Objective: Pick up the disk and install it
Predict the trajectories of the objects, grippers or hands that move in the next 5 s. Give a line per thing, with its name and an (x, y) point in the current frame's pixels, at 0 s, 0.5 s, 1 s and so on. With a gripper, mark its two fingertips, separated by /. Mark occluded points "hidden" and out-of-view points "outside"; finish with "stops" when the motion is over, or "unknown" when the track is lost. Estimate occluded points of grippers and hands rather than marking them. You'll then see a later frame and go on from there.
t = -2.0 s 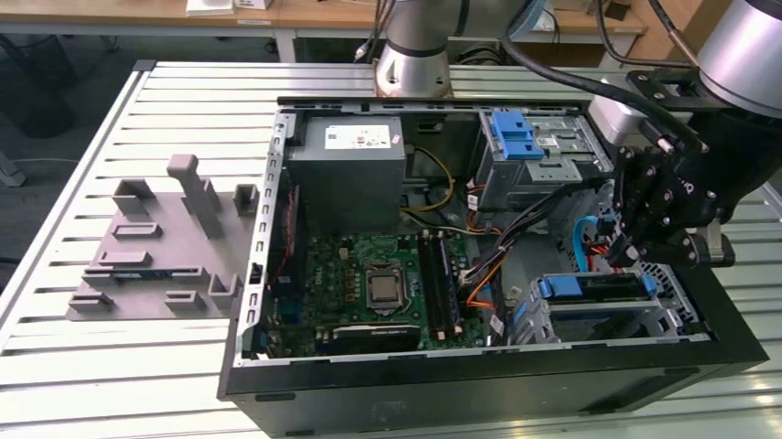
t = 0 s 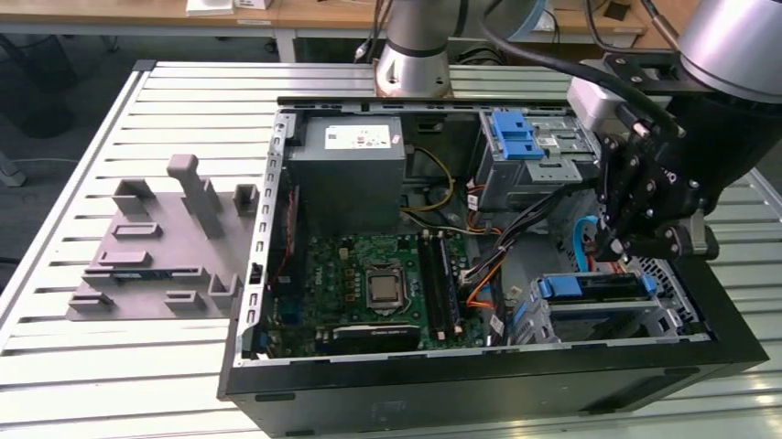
black robot gripper: (604, 262)/(600, 252) (605, 257)/(601, 248) (606, 252)/(603, 243) (607, 247)/(603, 238) (606, 241)/(602, 233) (604, 236)/(601, 229) stops

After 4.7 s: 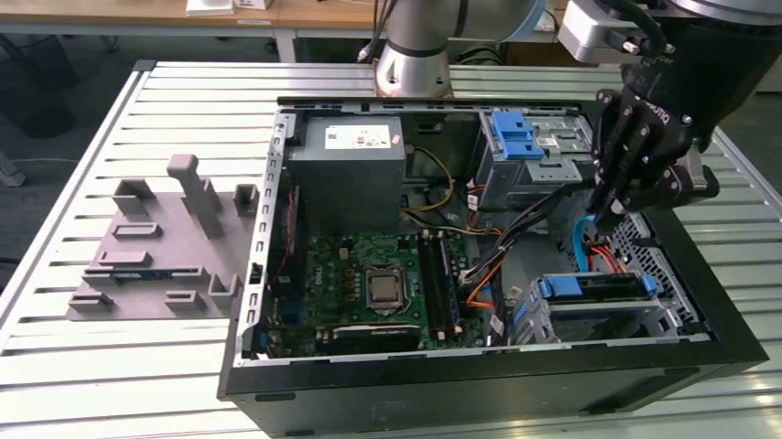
black robot gripper: (604, 229)/(600, 222) (602, 233)/(598, 225) (600, 236)/(596, 229) (598, 239)/(594, 232) (596, 240)/(592, 233) (594, 238)/(590, 231) (593, 238)/(589, 230) (594, 243)/(590, 236) (594, 247)/(590, 240) (594, 251)/(590, 243) (594, 254)/(590, 246)

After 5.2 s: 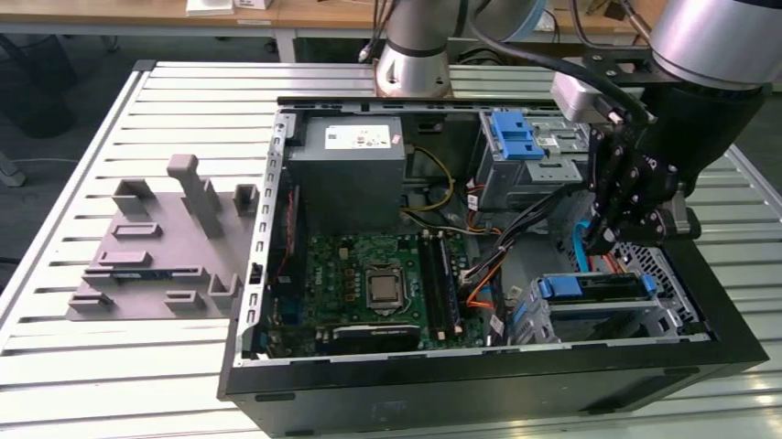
black robot gripper: (594, 254)/(590, 246) (594, 254)/(590, 246) (593, 254)/(589, 246) (593, 258)/(590, 250) (595, 266)/(591, 257) (594, 267)/(590, 258) (591, 262)/(588, 254) (592, 268)/(588, 260) (593, 273)/(589, 264) stops

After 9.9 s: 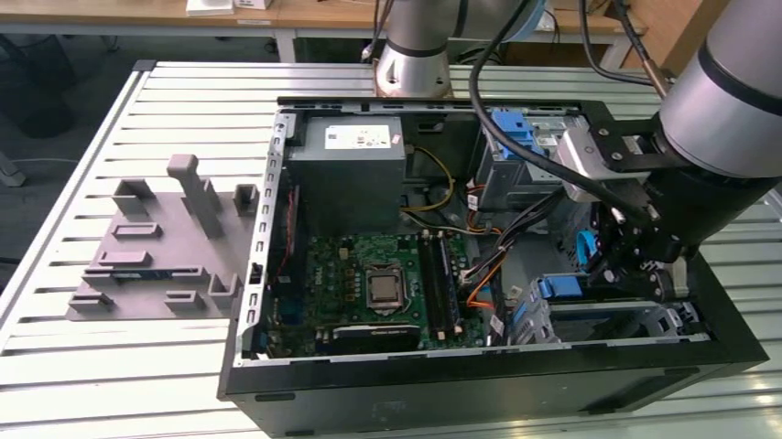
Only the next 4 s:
black robot gripper: (595, 282)/(591, 273) (594, 284)/(591, 275) (594, 286)/(590, 274) (596, 287)/(591, 269) (597, 288)/(591, 265) (598, 290)/(591, 260) (601, 287)/(594, 258) (604, 282)/(598, 258) (607, 277)/(602, 257)

